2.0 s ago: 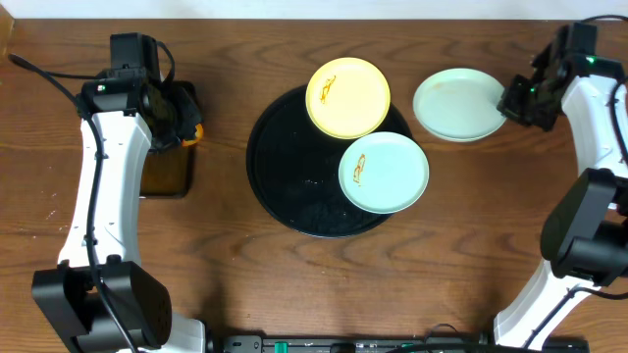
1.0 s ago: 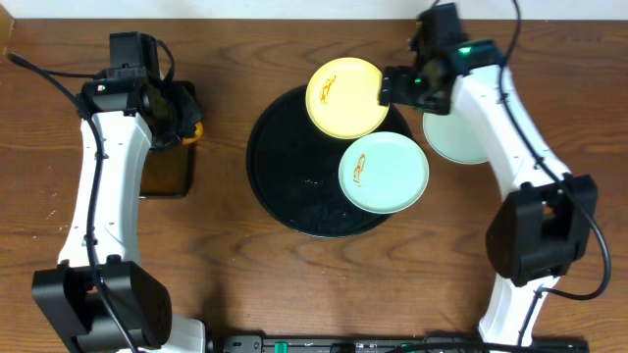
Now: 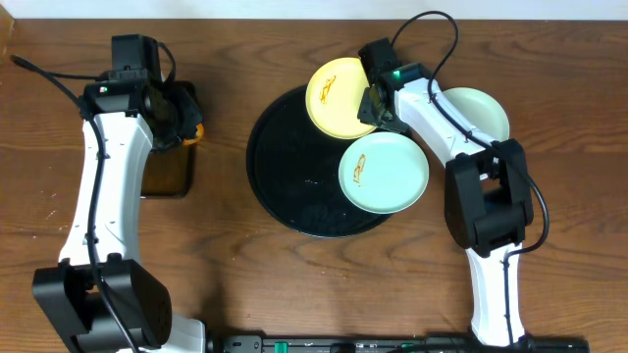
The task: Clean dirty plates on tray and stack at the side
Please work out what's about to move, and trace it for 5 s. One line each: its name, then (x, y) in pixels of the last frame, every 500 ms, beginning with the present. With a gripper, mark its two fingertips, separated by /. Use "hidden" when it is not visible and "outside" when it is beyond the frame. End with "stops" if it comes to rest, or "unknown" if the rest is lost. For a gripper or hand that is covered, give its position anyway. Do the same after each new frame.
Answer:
yellow plate: (347, 98) (317, 109) (303, 129) (300, 149) (300, 148) (299, 148) (299, 148) (299, 148) (299, 148) (298, 148) (294, 150)
orange sponge: (191, 125) (191, 123) (180, 125) (165, 128) (169, 132) (172, 136) (165, 140) (146, 120) (156, 129) (164, 128) (217, 113)
robot's left gripper: (187, 127)/(188, 126) (187, 126)/(188, 125) (181, 106)/(183, 105) (161, 129)/(162, 128) (162, 137)/(164, 136) (170, 143)/(171, 141) (166, 146)/(167, 144) (134, 124)/(135, 122) (141, 117)/(143, 116) (164, 138)/(165, 137) (228, 119)/(230, 118)
robot's right gripper: (373, 116)/(389, 121) (363, 112)/(363, 112) (319, 137)/(319, 137) (344, 147)/(344, 147) (341, 147)/(341, 147) (341, 146)/(341, 146) (341, 146)/(341, 146) (341, 145)/(341, 145) (340, 144)/(340, 144) (339, 145)/(339, 145) (334, 145)/(334, 145)

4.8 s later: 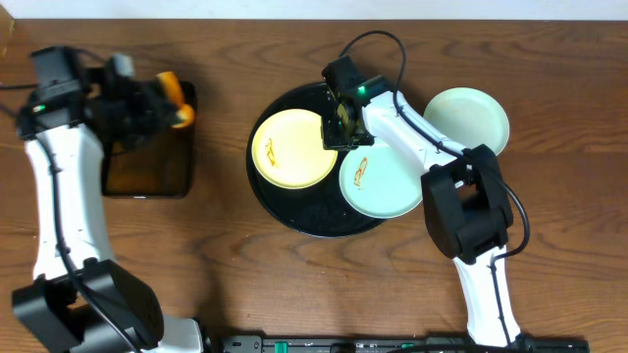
orange sponge: (177, 100) (278, 132) (305, 145) (293, 152) (268, 145) (296, 143) (292, 161) (279, 149) (285, 148) (304, 145) (296, 143)
robot's left gripper: (179, 110)/(180, 109) (274, 140)/(276, 139) (303, 154)/(305, 153) (288, 158)/(290, 158) (259, 150)/(261, 150) (295, 147)/(297, 147) (286, 168)/(288, 168) (252, 158)/(253, 158) (279, 153)/(280, 153) (305, 151)/(307, 151) (293, 148)/(294, 148)

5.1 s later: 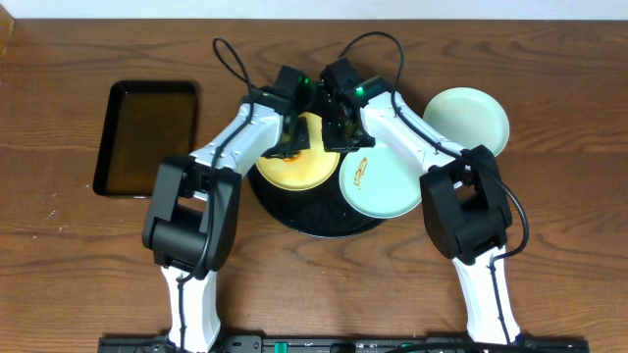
yellow plate: (297, 151) (292, 152) (295, 151) (296, 151) (296, 150) (317, 130) (325, 126) (328, 126) (332, 126) (325, 122) (332, 86)
orange sponge: (292, 142) (265, 145) (283, 140) (285, 163) (256, 127) (243, 115) stops
robot's left gripper: (284, 148)/(286, 147) (253, 149)/(254, 149) (279, 146)/(281, 145) (280, 172)/(282, 172) (241, 144)/(242, 144) (235, 122)/(237, 121) (242, 124)/(244, 123) stops
robot's right gripper: (339, 146)/(339, 146) (336, 148)/(336, 148) (338, 147)/(338, 147) (338, 147)/(338, 147) (338, 145)/(338, 145) (350, 113)/(350, 113) (361, 84)/(363, 83) (371, 111)/(393, 113) (359, 130)/(377, 133) (365, 125)/(365, 125) (375, 66)/(375, 66)

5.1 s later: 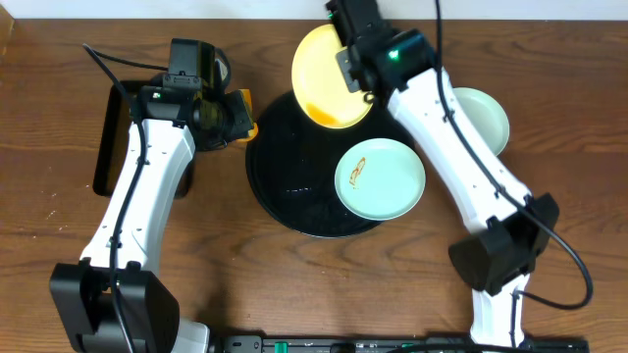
yellow plate: (335, 76) (356, 62) (377, 61) (440, 84) (474, 104) (467, 123) stops
light blue plate: (380, 178) (380, 178) (380, 178) (380, 178) (380, 178) (380, 178) (380, 178) (379, 178) (349, 164) (329, 153) (322, 155)
round black tray: (331, 159) (331, 159) (331, 159) (331, 159) (331, 159) (331, 159) (331, 159) (331, 159) (313, 153) (306, 152) (305, 152)
robot's right gripper: (373, 55)/(373, 55) (377, 39)/(377, 39) (377, 43)/(377, 43) (470, 75)/(470, 75) (506, 122)/(518, 128) (435, 146)/(465, 157) (402, 181)/(450, 190) (407, 195)/(423, 200) (387, 181)/(396, 184) (388, 176)/(388, 176) (395, 158)/(400, 159)

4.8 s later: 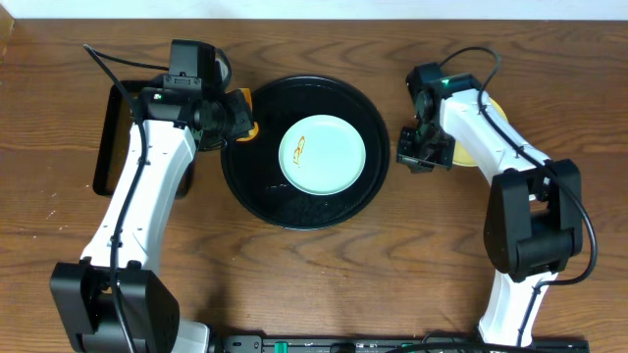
light blue plate: (322, 155) (322, 155) (322, 155) (329, 158) (324, 159) (313, 159) (302, 158) (298, 158) (319, 138) (317, 140) (309, 147)
round black tray: (305, 152) (305, 152) (305, 152) (316, 153) stops
orange sponge: (244, 116) (244, 116) (244, 116) (244, 116) (245, 115) (245, 115) (245, 115) (245, 115) (257, 114) (287, 124) (311, 136)
robot's left gripper: (242, 124)/(244, 123) (242, 124)/(244, 123) (242, 124)/(244, 123) (242, 124)/(244, 123) (242, 124)/(244, 123) (242, 123)/(244, 122) (242, 123)/(244, 122) (242, 123)/(244, 122) (249, 124)/(251, 123) (276, 134)/(278, 134) (312, 146)/(313, 146)
robot's right gripper: (414, 170)/(414, 170) (372, 147)/(373, 147) (379, 165)/(379, 165) (387, 162)/(392, 163) (356, 170)/(379, 176) (336, 166)/(358, 173) (333, 171)/(346, 175) (339, 169)/(339, 169) (368, 128)/(368, 128) (348, 138)/(348, 138) (348, 139)/(348, 139)

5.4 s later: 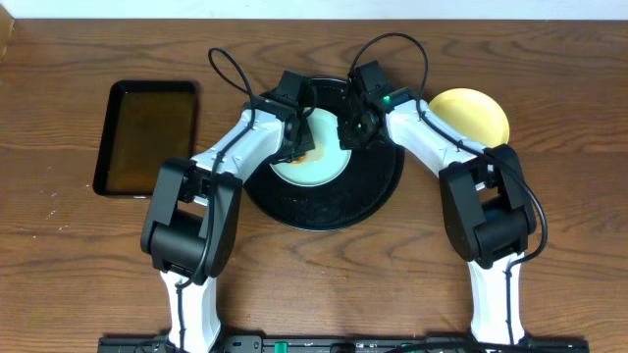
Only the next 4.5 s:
orange sponge: (298, 143) (278, 135) (293, 138) (305, 143) (285, 139) (299, 134) (277, 143) (290, 135) (302, 135) (283, 137)
robot's left gripper: (290, 152)/(291, 151) (262, 141)/(264, 141) (311, 142)/(313, 141) (297, 155)/(299, 154) (280, 142)/(281, 140) (302, 142)/(304, 141) (268, 148)/(270, 147) (254, 121)/(256, 120) (302, 142)/(304, 141) (273, 142)/(274, 141)

